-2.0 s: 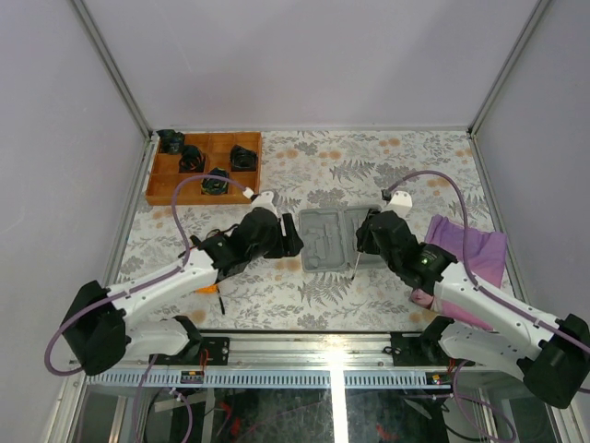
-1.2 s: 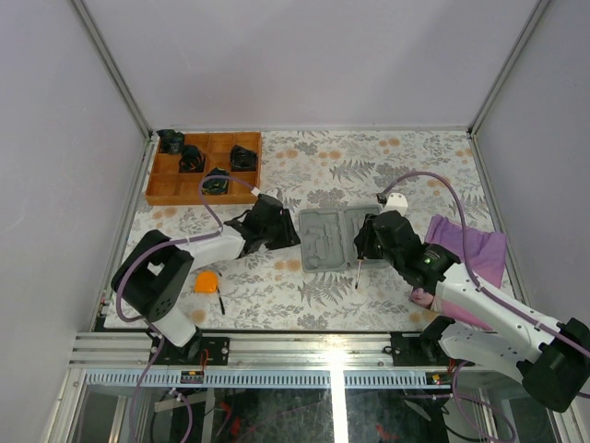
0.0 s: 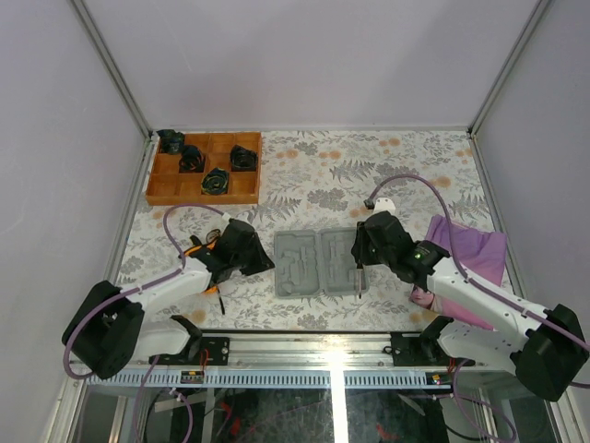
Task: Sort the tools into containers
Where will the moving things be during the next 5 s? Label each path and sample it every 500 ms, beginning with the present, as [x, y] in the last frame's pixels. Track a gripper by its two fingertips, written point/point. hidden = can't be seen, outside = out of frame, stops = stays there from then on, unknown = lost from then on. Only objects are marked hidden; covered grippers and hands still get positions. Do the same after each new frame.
black and yellow screwdriver: [360, 269] [341, 262] [330, 259] [328, 260] [326, 258] stops
robot's right gripper: [354, 250]/[361, 249] [332, 244]/[339, 243] [323, 245]/[329, 244] [321, 243]/[328, 243] [319, 243]/[330, 243] [325, 241]/[328, 241] [326, 245]/[329, 245] [324, 248]/[327, 248] [325, 253]/[327, 252] stops

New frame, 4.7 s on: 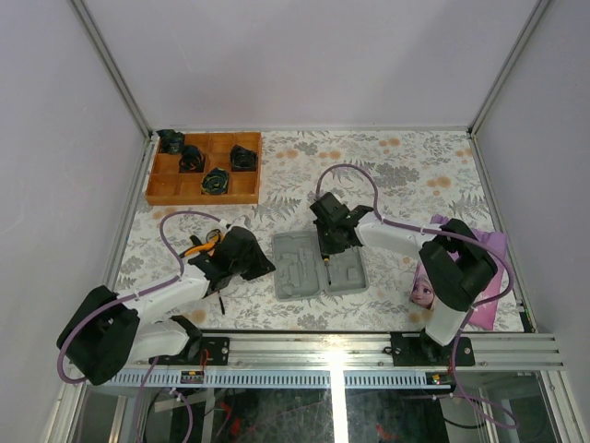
black and yellow screwdriver: [325, 258] [324, 252] [323, 246] [325, 258] stops
robot's left gripper: [274, 267]/[274, 267] [275, 265]/[275, 265] [273, 261]/[273, 261] [272, 261]/[273, 261] [270, 264]/[271, 264] [271, 264]/[271, 264] [271, 265]/[271, 265] [260, 265]/[272, 261] [213, 242]/[228, 231] [181, 226]/[201, 219] [187, 236]/[207, 235]
robot's right gripper: [326, 256]/[327, 255] [324, 254]/[325, 253] [322, 249]/[324, 249] [328, 257]/[331, 256] [326, 252]/[329, 252] [325, 257]/[327, 257] [324, 256]/[325, 256] [329, 249]/[335, 247] [340, 248]/[350, 246] [338, 255]/[348, 253] [336, 258]/[346, 255]

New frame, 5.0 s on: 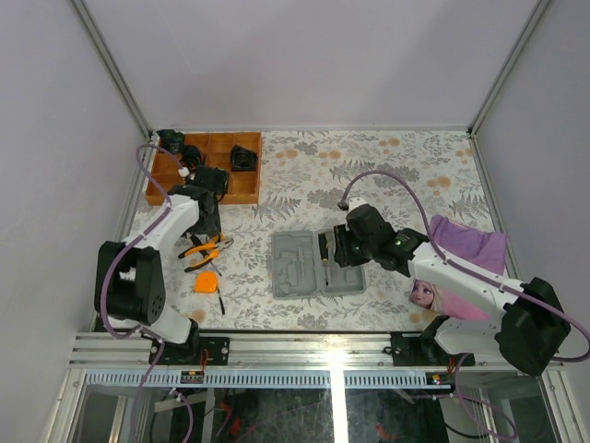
orange-handled pliers: [206, 252] [207, 254] [208, 257] [214, 258] [217, 259] [217, 259] [217, 259] [217, 259] [219, 252] [247, 254] [247, 252]
robot's left gripper: [185, 235]/[205, 233] [200, 239]/[224, 238] [209, 246]/[233, 244] [231, 252]/[251, 250] [203, 245]/[221, 232] [192, 262]/[206, 245] [194, 265]/[205, 252] [198, 259]/[202, 255] [197, 251]/[199, 249] [230, 244]/[233, 242] [227, 238]/[236, 234]

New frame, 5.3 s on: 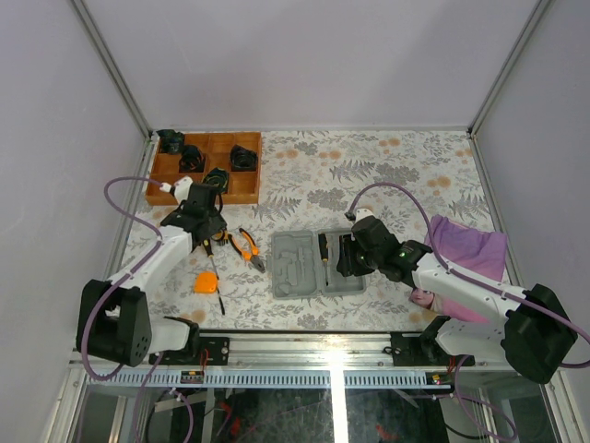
black and yellow screwdriver: [210, 254] [210, 254] [209, 252] [239, 237] [278, 226] [305, 230] [320, 230] [332, 228] [340, 232] [330, 255] [327, 263]
robot's left gripper: [206, 229]/[217, 222] [197, 248]/[208, 240] [202, 248]/[205, 245] [216, 218]/[220, 216] [275, 214]/[279, 213] [305, 219]/[309, 219] [320, 224]/[324, 224] [322, 225]/[327, 225] [292, 214]/[311, 216] [280, 221]/[305, 227] [300, 254]/[320, 263]
robot's right gripper: [338, 268]/[348, 265] [339, 270]/[350, 267] [340, 269]/[351, 266] [346, 255]/[361, 252] [342, 247]/[359, 242] [324, 257]/[336, 250] [313, 250]/[321, 246] [314, 246]/[314, 246] [338, 230]/[338, 230] [324, 254]/[324, 254] [328, 254]/[328, 254]

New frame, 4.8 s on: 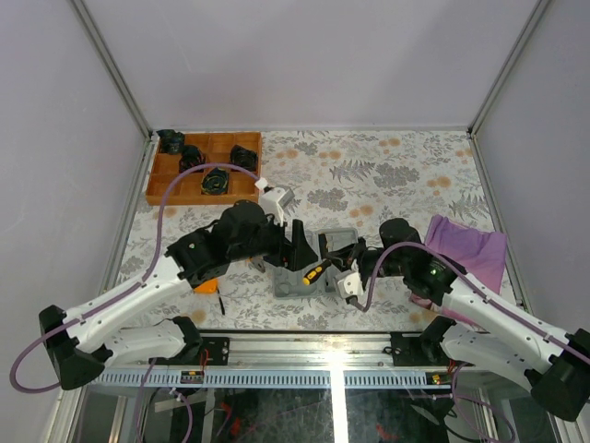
black and yellow screwdriver: [327, 264] [326, 262] [322, 261] [311, 251] [301, 233] [304, 229] [308, 228] [312, 228] [320, 232] [342, 245] [346, 258]
robot's left gripper: [296, 248]/[317, 257] [309, 265]/[324, 272] [316, 269]/[321, 272] [301, 261]/[307, 264] [293, 247]/[299, 249] [298, 245]/[303, 247] [302, 242]/[308, 244] [305, 243]/[311, 245] [300, 240]/[313, 244] [291, 210]/[315, 210] [287, 174]/[313, 165]
robot's right gripper: [327, 256]/[327, 256] [329, 250]/[329, 250] [331, 251]/[329, 248] [333, 243]/[335, 228] [334, 219]/[347, 208] [317, 214]/[328, 215] [313, 207]/[321, 213] [314, 211]/[315, 212] [324, 215]/[324, 215] [343, 226]/[343, 226] [345, 242]/[345, 242]

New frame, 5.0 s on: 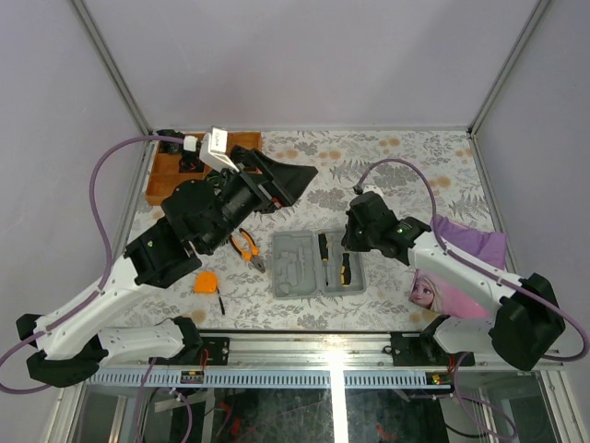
black and yellow screwdriver: [346, 258] [341, 263] [337, 267] [336, 265] stops
robot's left gripper: [288, 174]/[313, 166] [280, 166]/[304, 154] [279, 164]/[302, 152] [277, 162]/[298, 149] [276, 160]/[297, 147] [280, 159]/[300, 147] [282, 159]/[303, 148] [273, 174]/[299, 166] [254, 219]/[284, 211] [249, 253]/[273, 248] [265, 258]/[277, 256]
robot's right gripper: [345, 242]/[345, 242] [341, 252]/[341, 252] [336, 252]/[336, 252] [334, 250]/[334, 250] [336, 252]/[336, 252] [332, 247]/[332, 247] [330, 246]/[334, 246] [333, 241]/[340, 241] [346, 254]/[353, 253] [350, 259]/[357, 259] [351, 260]/[358, 260]

